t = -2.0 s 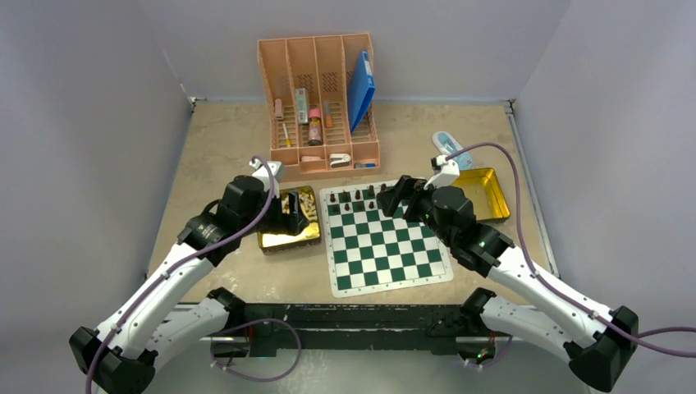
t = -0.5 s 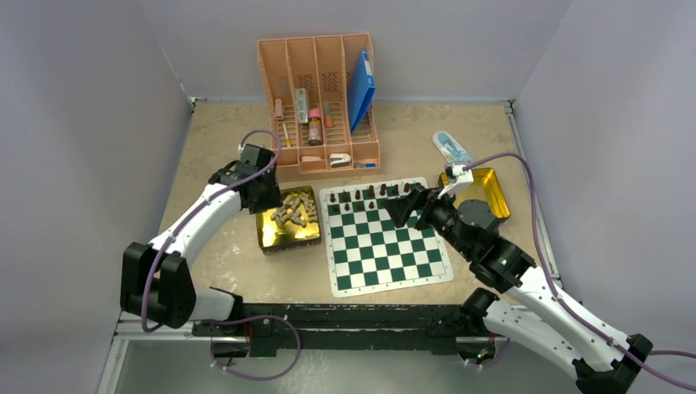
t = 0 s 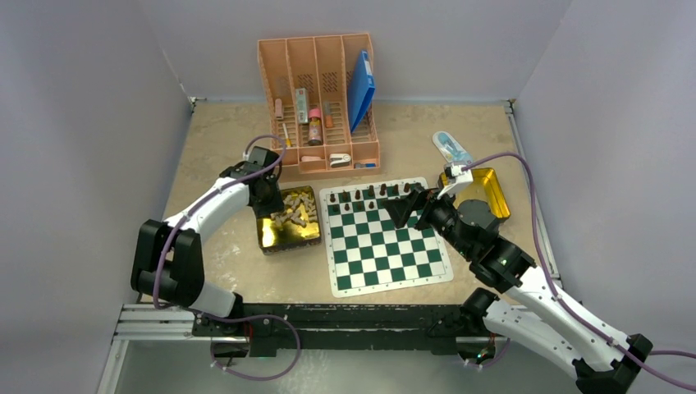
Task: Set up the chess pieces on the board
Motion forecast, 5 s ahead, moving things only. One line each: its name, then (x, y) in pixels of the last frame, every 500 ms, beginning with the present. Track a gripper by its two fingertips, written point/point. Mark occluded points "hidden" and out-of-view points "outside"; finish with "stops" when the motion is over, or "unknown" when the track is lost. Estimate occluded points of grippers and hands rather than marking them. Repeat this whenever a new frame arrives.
light wooden chess piece: (277, 216) (277, 216) (276, 216) (275, 216) (287, 213) hidden hidden hidden hidden hidden (358, 281)
robot's left gripper: (271, 215)/(280, 212) (274, 218)/(280, 216) (276, 218)/(279, 218) (273, 213)/(276, 212) (285, 207)/(288, 206) (322, 229)/(324, 230) (341, 263)/(344, 264) (351, 276)/(354, 277) (358, 277)/(360, 278) (357, 276)/(362, 279) (358, 263)/(370, 269)
robot's right gripper: (385, 201)/(411, 196) (385, 201)/(411, 196) (385, 201)/(411, 196) (385, 202)/(411, 198) (387, 201)/(414, 198) (406, 190)/(434, 189) (420, 191)/(447, 193) (433, 190)/(460, 193) (438, 191)/(463, 193) (437, 192)/(462, 195) (432, 195)/(457, 196)

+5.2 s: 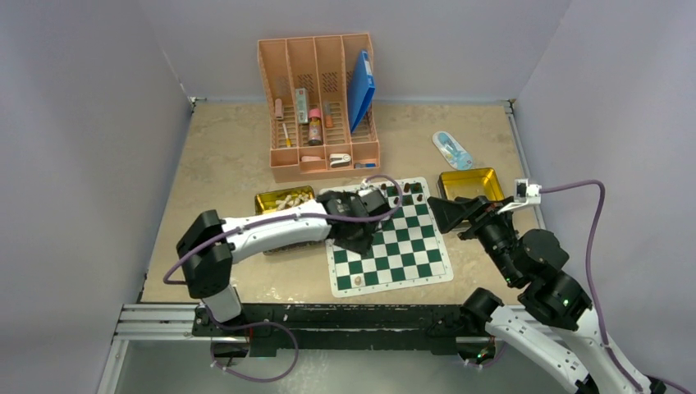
light wooden chess piece: (284, 207) (284, 207) (284, 207) (284, 207) (287, 210) (291, 215) (296, 220) (316, 226) (323, 227) (326, 228) (331, 226)
robot's left gripper: (350, 246)/(362, 251) (294, 193)/(305, 194) (275, 187)/(286, 188) (278, 202)/(288, 204) (279, 210)/(286, 211) (280, 200)/(285, 200) (295, 200)/(300, 201) (317, 218)/(320, 220) (325, 227)/(327, 230) (325, 227)/(327, 231) (332, 221)/(334, 225)
robot's right gripper: (429, 196)/(454, 196) (424, 199)/(449, 196) (425, 201)/(450, 196) (426, 204)/(450, 197) (426, 204)/(450, 197) (420, 206)/(443, 198) (376, 214)/(394, 208) (335, 204)/(346, 200) (323, 208)/(334, 204) (324, 215)/(328, 214) (336, 210)/(338, 209)

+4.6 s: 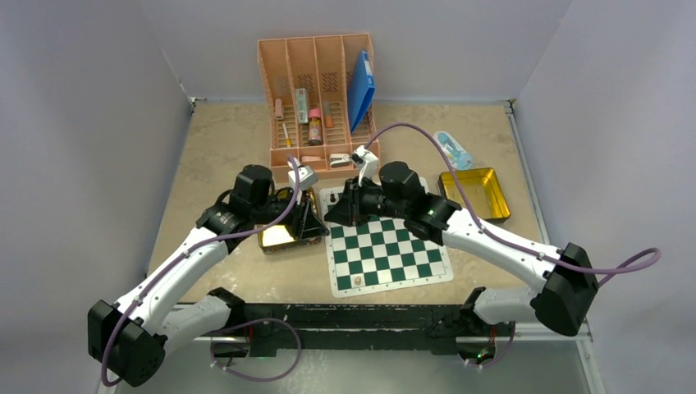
light wooden chess piece: (327, 229) (332, 225) (337, 219) (343, 208) (340, 216) (340, 219) (350, 219) (373, 233) hidden hidden hidden
robot's left gripper: (326, 227)/(328, 231) (333, 220)/(335, 224) (334, 224)/(336, 228) (331, 229)/(334, 238) (327, 220)/(332, 231) (332, 223)/(335, 232) (326, 223)/(327, 225) (300, 212)/(303, 213) (294, 208)/(297, 209) (286, 204)/(289, 205) (281, 202)/(284, 203)
robot's right gripper: (327, 215)/(329, 214) (337, 208)/(340, 207) (338, 210)/(341, 209) (350, 197)/(353, 196) (348, 207)/(350, 205) (347, 209)/(349, 207) (355, 207)/(357, 206) (377, 224)/(380, 224) (362, 281)/(366, 280) (376, 281)/(381, 281) (390, 253)/(394, 253)

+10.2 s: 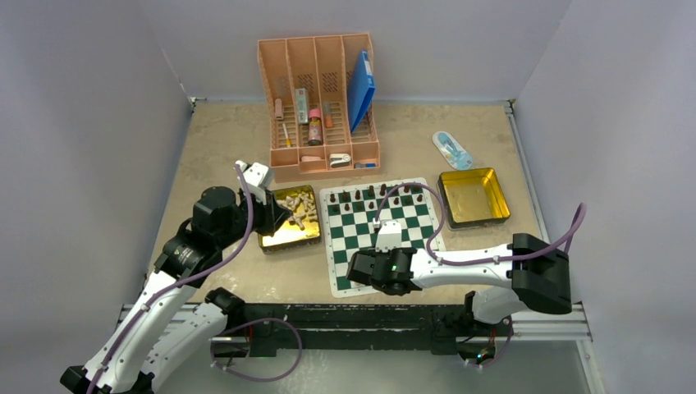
light wooden chess piece: (295, 217) (297, 219) (313, 226) (319, 236) (320, 242) (323, 246) (324, 247) (327, 245) (327, 237) stops
robot's left gripper: (287, 209)/(291, 210) (289, 212)/(293, 214) (312, 229)/(314, 231) (319, 246)/(320, 247) (321, 252)/(322, 253) (321, 255)/(322, 256) (318, 246)/(322, 250) (308, 216)/(316, 224) (319, 222)/(325, 227) (322, 227)/(326, 230) (325, 229)/(326, 230)
robot's right gripper: (381, 270)/(387, 270) (374, 263)/(387, 261) (339, 247)/(353, 236) (334, 245)/(343, 226) (327, 245)/(330, 224) (321, 251)/(321, 234) (324, 250)/(324, 244) (330, 248)/(333, 243) (328, 239)/(331, 235) (325, 238)/(328, 235) (323, 236)/(327, 233)

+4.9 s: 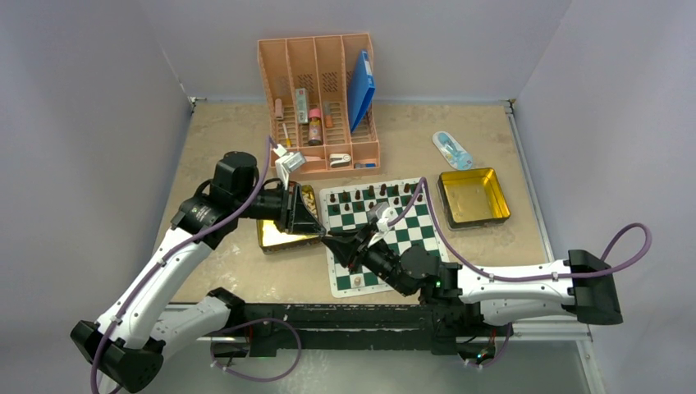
light wooden chess piece: (325, 233) (324, 230) (330, 231) hidden hidden hidden hidden hidden hidden hidden (371, 280)
robot's left gripper: (325, 229)/(326, 230) (321, 223)/(322, 224) (324, 221)/(326, 222) (358, 252)/(360, 254) (378, 265)/(380, 267) (372, 272)/(373, 275) (373, 275)/(374, 277) (371, 276)/(373, 278) (371, 274)/(375, 280) (368, 265)/(376, 275) (340, 214)/(350, 217)
robot's right gripper: (323, 236)/(326, 233) (342, 234)/(360, 222) (373, 199)/(392, 198) (428, 167)/(443, 172) (434, 164)/(448, 169) (436, 162)/(451, 167) (437, 164)/(452, 168) (436, 164)/(451, 169) (435, 165)/(451, 169) (426, 176)/(444, 178) (420, 182)/(436, 182)

